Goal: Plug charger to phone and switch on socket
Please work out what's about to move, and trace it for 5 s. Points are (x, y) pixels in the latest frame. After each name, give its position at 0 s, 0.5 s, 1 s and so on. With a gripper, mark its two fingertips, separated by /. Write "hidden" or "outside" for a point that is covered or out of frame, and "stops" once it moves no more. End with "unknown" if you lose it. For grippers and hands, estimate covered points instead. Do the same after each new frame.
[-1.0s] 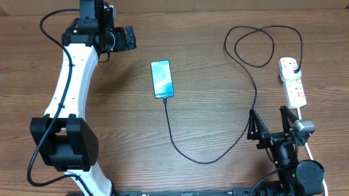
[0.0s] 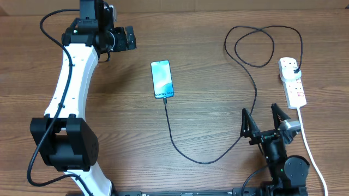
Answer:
robot's left gripper: (109, 43)/(135, 38) (109, 43)/(135, 38) (109, 43)/(135, 38) (109, 43)/(135, 38) (109, 43)/(135, 38) (108, 46)/(134, 41) (94, 61)/(123, 56) (78, 99)/(111, 93) (78, 115)/(112, 110) (87, 115)/(117, 112) (83, 114)/(114, 111)

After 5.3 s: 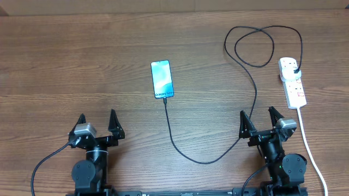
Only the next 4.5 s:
robot's right gripper: (243, 111)/(270, 107) (243, 111)/(270, 107) (243, 111)/(270, 107) (243, 111)/(270, 107) (244, 111)/(271, 107) (247, 110)/(276, 107) stops

